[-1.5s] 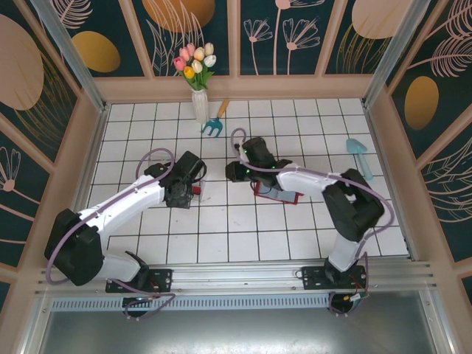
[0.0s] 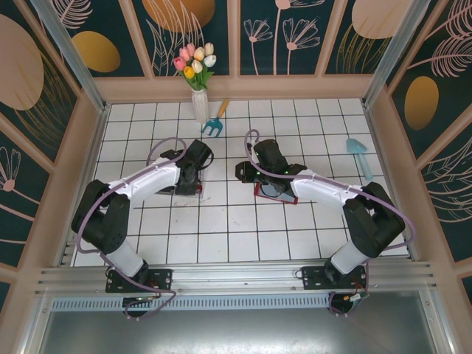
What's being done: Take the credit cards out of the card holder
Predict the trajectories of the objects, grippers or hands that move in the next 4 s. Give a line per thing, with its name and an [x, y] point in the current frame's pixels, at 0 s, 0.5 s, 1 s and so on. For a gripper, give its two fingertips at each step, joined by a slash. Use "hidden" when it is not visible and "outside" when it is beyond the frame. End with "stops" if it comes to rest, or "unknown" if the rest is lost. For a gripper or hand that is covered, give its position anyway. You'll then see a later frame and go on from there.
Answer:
robot's left gripper: [187, 189]/[188, 179] [184, 174]/[185, 163] [185, 195]/[186, 180] [187, 191]/[188, 176] [186, 181]/[188, 166] [168, 166]/[183, 145] [123, 166]/[149, 154] [118, 171]/[144, 162] [122, 164]/[148, 157]
robot's right gripper: [237, 170]/[241, 170] [240, 170]/[243, 171] [241, 170]/[244, 170] [241, 170]/[244, 170] [241, 170]/[244, 170] [252, 154]/[277, 156] [310, 157]/[337, 164] [329, 161]/[354, 169] [319, 158]/[344, 162]

